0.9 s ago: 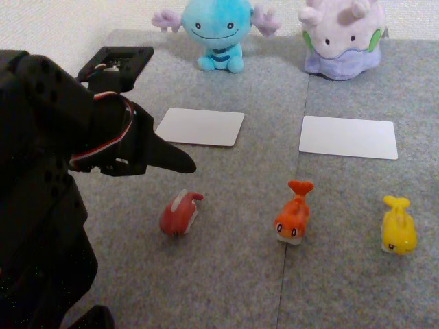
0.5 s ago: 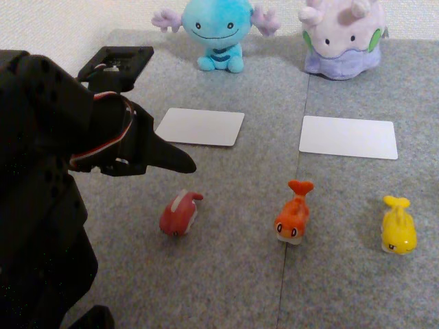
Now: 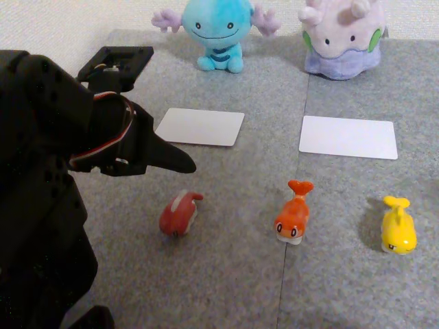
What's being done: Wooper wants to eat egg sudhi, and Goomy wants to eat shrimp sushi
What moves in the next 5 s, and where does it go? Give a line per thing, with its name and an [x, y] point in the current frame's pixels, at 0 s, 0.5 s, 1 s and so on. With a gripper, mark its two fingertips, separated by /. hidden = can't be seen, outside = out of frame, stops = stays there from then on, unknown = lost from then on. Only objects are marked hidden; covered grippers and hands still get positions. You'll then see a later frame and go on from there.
yellow fish-shaped sushi toy: [399, 227] [399, 227] [399, 227] [399, 227] [399, 227] [399, 227] [366, 179] [325, 118] [210, 96] [192, 116] [194, 121]
gripper: [131, 175]/[172, 178] [124, 166]/[165, 167] [134, 89]/[178, 88] [191, 114]/[241, 114] [314, 183]/[373, 189] [350, 228]/[405, 243] [362, 245]/[376, 249] [328, 150]/[336, 152] [185, 98]/[191, 98] [189, 145]/[198, 146] [186, 133]/[244, 138]

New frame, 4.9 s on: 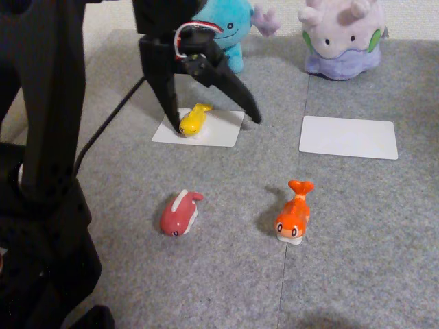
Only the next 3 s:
orange fish-shaped sushi toy: [294, 215] [294, 215] [294, 215] [286, 215] [280, 214] [331, 112] [346, 118]
gripper: [187, 140]/[241, 144] [194, 42]/[269, 41] [235, 212]/[318, 230] [249, 244]/[291, 255] [264, 244]/[271, 247] [323, 122]/[332, 123] [342, 150]/[349, 151]

